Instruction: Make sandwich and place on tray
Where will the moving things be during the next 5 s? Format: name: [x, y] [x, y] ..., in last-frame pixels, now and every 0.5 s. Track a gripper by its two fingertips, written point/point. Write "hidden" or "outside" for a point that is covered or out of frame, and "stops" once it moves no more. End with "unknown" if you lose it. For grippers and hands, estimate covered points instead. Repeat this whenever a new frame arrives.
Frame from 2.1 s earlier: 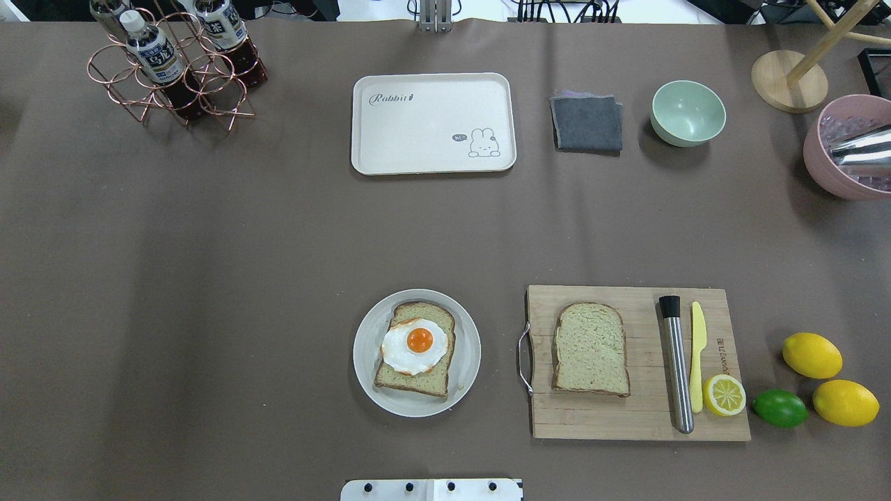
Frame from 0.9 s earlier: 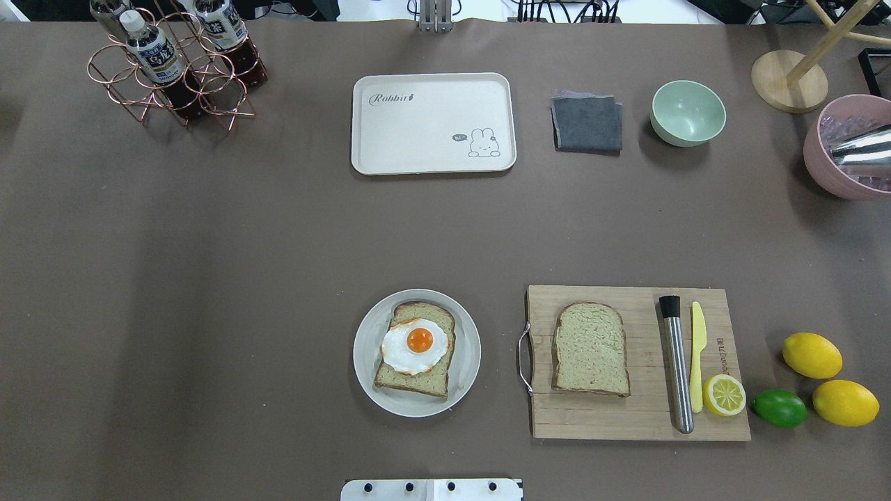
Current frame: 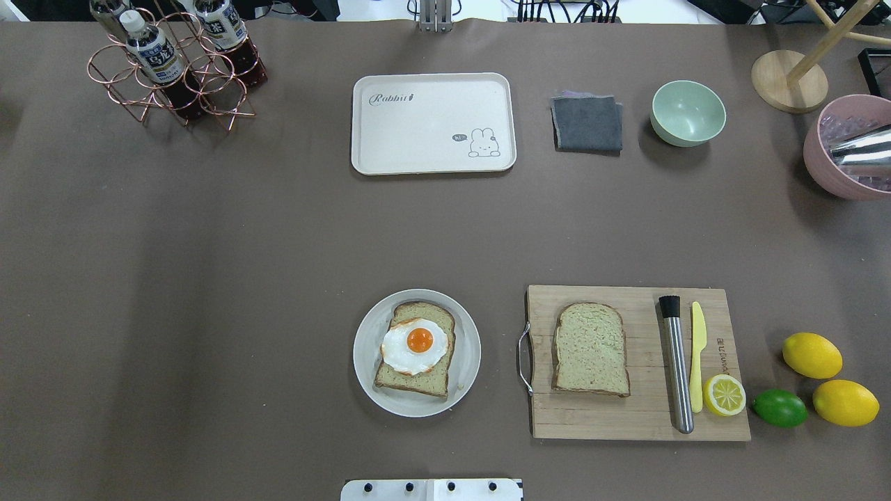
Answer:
robot's left gripper: outside outside outside outside/[6, 144] [103, 165]/[147, 179] [233, 203]/[279, 214] [275, 229]/[323, 241] [291, 246]/[338, 260] stops
robot's right gripper: outside outside outside outside [844, 211]/outside [716, 227]/[765, 229] [634, 271]/[683, 283] [601, 323]/[650, 332] [611, 349]/[657, 354] [607, 354]/[646, 358] [605, 362]/[638, 365]

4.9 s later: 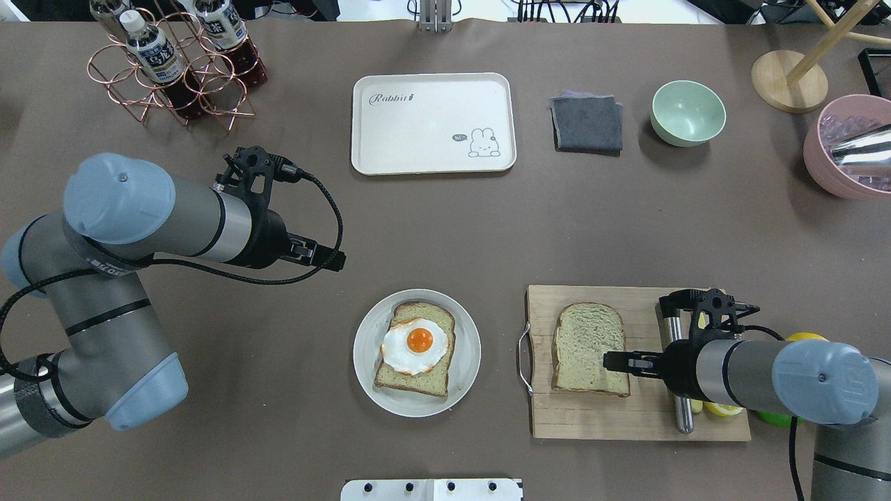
plain bread slice: [590, 349] [588, 347] [583, 340] [580, 334] [544, 334] [443, 347] [419, 349] stops
robot's left gripper: [293, 246]/[340, 261] [293, 246]/[340, 261] [293, 245]/[340, 260] [292, 244]/[339, 259] [283, 241]/[330, 255] [260, 237]/[307, 249] [255, 236]/[303, 248] [255, 235]/[302, 248] [254, 235]/[302, 247] [255, 236]/[302, 248] [268, 254]/[316, 261]
robot's right gripper: [605, 360]/[639, 363] [609, 367]/[626, 368] [605, 363]/[612, 364] [600, 340]/[604, 341] [534, 340]/[537, 340] [461, 363]/[464, 363] [443, 368]/[446, 369] [441, 366]/[443, 367] [438, 364]/[450, 366] [437, 335]/[488, 344] [532, 239]/[590, 248]

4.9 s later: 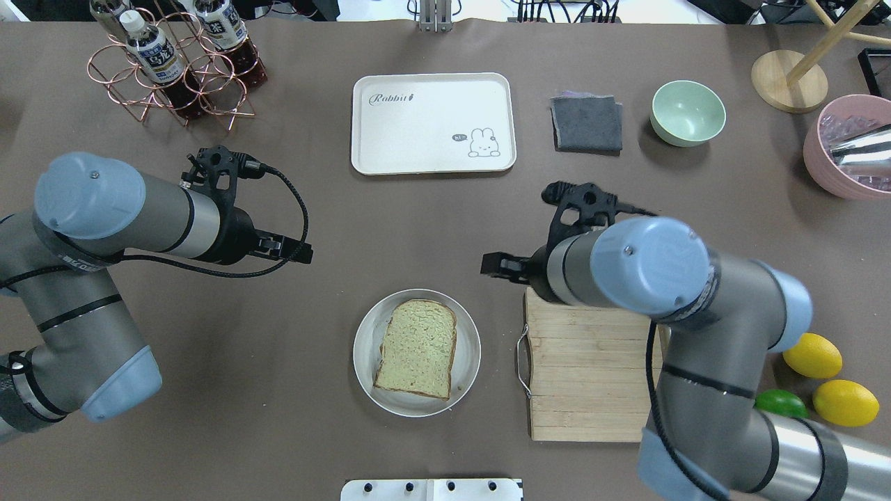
plain bread slice: [416, 349] [416, 349] [416, 349] [416, 349] [416, 349] [418, 352] [420, 356] [431, 334] [429, 209] [427, 147] [427, 106]
round white plate: [416, 354] [416, 354] [416, 354] [416, 354] [416, 354] [418, 355] [419, 356] [428, 336] [426, 213] [424, 150] [424, 109]
bread slice with fried egg: [416, 349] [416, 349] [416, 349] [416, 349] [416, 349] [418, 352] [419, 356] [428, 336] [427, 212] [425, 149] [426, 108]
robot's left gripper: [262, 247]/[309, 256] [295, 275]/[344, 278] [316, 300]/[364, 303] [323, 320]/[371, 325] [340, 338]/[368, 342] [351, 342]/[369, 345] [366, 333]/[367, 333] [380, 277]/[381, 277] [371, 189]/[373, 189] [371, 121]/[372, 120] [370, 107]/[371, 107]
robot's right gripper: [500, 268]/[557, 279] [655, 171]/[716, 170] [867, 145]/outside outside outside outside outside outside outside outside outside

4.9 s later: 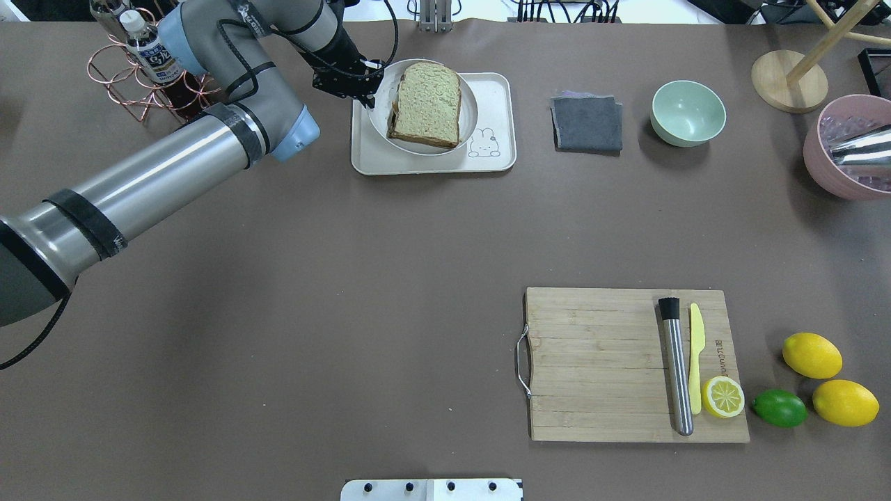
plain bread slice: [426, 104] [430, 109] [434, 115] stops
round white plate: [423, 107] [426, 113] [428, 119] stops
bread slice with fried egg: [425, 107] [429, 112] [433, 117] stops
robot's left gripper: [369, 106]/[370, 106] [376, 113]/[379, 113] [358, 101]/[395, 98] [295, 124]/[338, 122] [181, 163]/[223, 160] outside/[31, 180] outside outside outside outside outside

